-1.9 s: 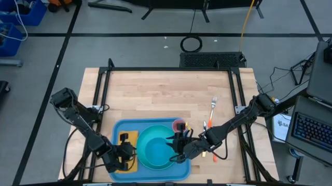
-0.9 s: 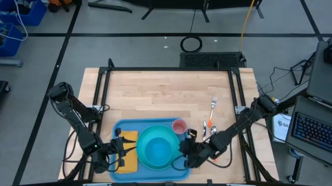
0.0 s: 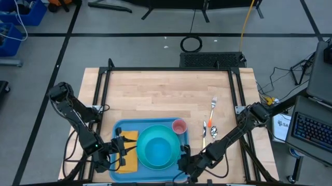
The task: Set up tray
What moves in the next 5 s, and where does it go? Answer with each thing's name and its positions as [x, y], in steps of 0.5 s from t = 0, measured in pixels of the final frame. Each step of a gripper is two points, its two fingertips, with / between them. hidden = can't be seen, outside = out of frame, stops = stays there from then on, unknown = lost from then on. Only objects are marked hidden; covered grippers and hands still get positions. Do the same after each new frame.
pink cup: [179, 127] [179, 127] [179, 127] [179, 127] [180, 126] [182, 121] [177, 121] [174, 123] [173, 125] stops
green plate: [158, 147] [158, 147] [158, 147] [158, 147] [159, 147] [162, 145] [162, 147] [161, 150] [160, 153] stops
small blue bowl: [158, 151] [158, 151] [158, 151] [158, 151] [159, 151] [160, 150] [159, 151] [157, 154] [154, 158] [150, 161] [150, 161]
robot's right gripper: [178, 170]/[177, 165] [173, 169]/[172, 162] [173, 167]/[171, 161] [170, 166]/[169, 160] [170, 166]/[169, 161] [169, 166]/[169, 165] [169, 168]/[169, 168] [169, 172]/[169, 171] [167, 175]/[167, 175] [167, 177]/[166, 175] [165, 174]/[163, 170]

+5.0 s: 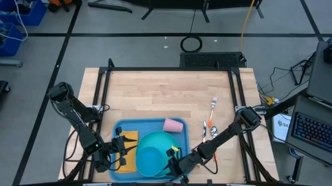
small blue bowl: [150, 161] [150, 161] [149, 161] [149, 160] [150, 160] [153, 157] [156, 154] [157, 153] [159, 153] [159, 154] [158, 156]
robot's right gripper: [165, 174]/[163, 170] [163, 176]/[160, 171] [161, 171]/[158, 166] [161, 170]/[158, 165] [161, 169]/[158, 165] [160, 167]/[159, 166] [160, 166]/[160, 166] [162, 165]/[162, 165] [165, 165]/[165, 165] [165, 167]/[165, 167] [164, 168]/[164, 168]

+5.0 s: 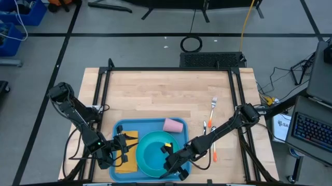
robot's left gripper: [138, 139]/[139, 143] [138, 139]/[139, 143] [138, 139]/[139, 143] [138, 139]/[139, 144] [138, 139]/[139, 144] [141, 139]/[141, 143] [142, 137]/[142, 141] [143, 132]/[144, 137] [147, 126]/[148, 130] [158, 125]/[159, 129] [159, 123]/[160, 127]
robot's right gripper: [164, 168]/[164, 168] [164, 168]/[164, 168] [164, 169]/[163, 167] [162, 156]/[161, 152] [165, 138]/[164, 135] [165, 136]/[163, 130] [163, 128]/[161, 122] [165, 129]/[163, 123] [170, 135]/[169, 133] [177, 149]/[177, 148] [179, 154]/[178, 149]

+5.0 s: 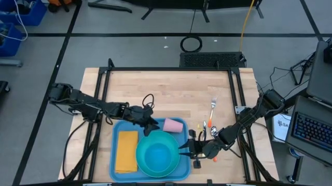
robot's left gripper: [159, 123]/[160, 127] [161, 122]/[163, 128] [164, 125]/[166, 130] [165, 123]/[167, 128] [166, 122]/[167, 127] [166, 123]/[167, 126] [167, 124]/[167, 124] [168, 125]/[168, 125] [168, 124]/[168, 124] [166, 126]/[166, 126] [166, 131]/[166, 131]

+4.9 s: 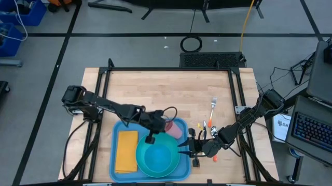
pink cup: [173, 130] [173, 128] [173, 125] [173, 127] [173, 128] [176, 128] [176, 128] [176, 128] [175, 128] [178, 133] [179, 135]
robot's left gripper: [166, 131]/[166, 131] [166, 129]/[166, 129] [165, 129]/[165, 129] [166, 129]/[166, 129] [166, 129]/[166, 129] [166, 128]/[166, 128] [168, 129]/[168, 129] [168, 127]/[168, 127] [168, 128]/[168, 128] [169, 129]/[169, 129] [169, 124]/[169, 124]
robot's right gripper: [178, 152]/[177, 147] [178, 152]/[177, 147] [178, 152]/[177, 147] [178, 149]/[178, 145] [177, 144]/[177, 139] [173, 135]/[174, 130] [173, 131]/[174, 129] [172, 131]/[172, 130] [173, 132]/[173, 132] [173, 129]/[173, 129] [174, 129]/[174, 129]

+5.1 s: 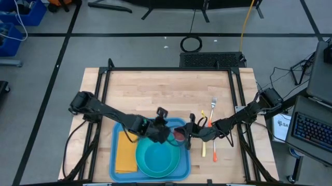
robot's left gripper: [168, 120]/[168, 121] [157, 124]/[157, 124] [148, 135]/[148, 135] [145, 138]/[145, 138] stops
robot's right gripper: [174, 129]/[174, 129] [177, 130]/[177, 130] [177, 129]/[177, 129] [188, 112]/[188, 112] [195, 104]/[195, 104] [203, 100]/[203, 100] [207, 102]/[208, 101] [211, 107]/[216, 106] [210, 110]/[215, 109] [210, 113]/[215, 112] [214, 114]/[216, 114]

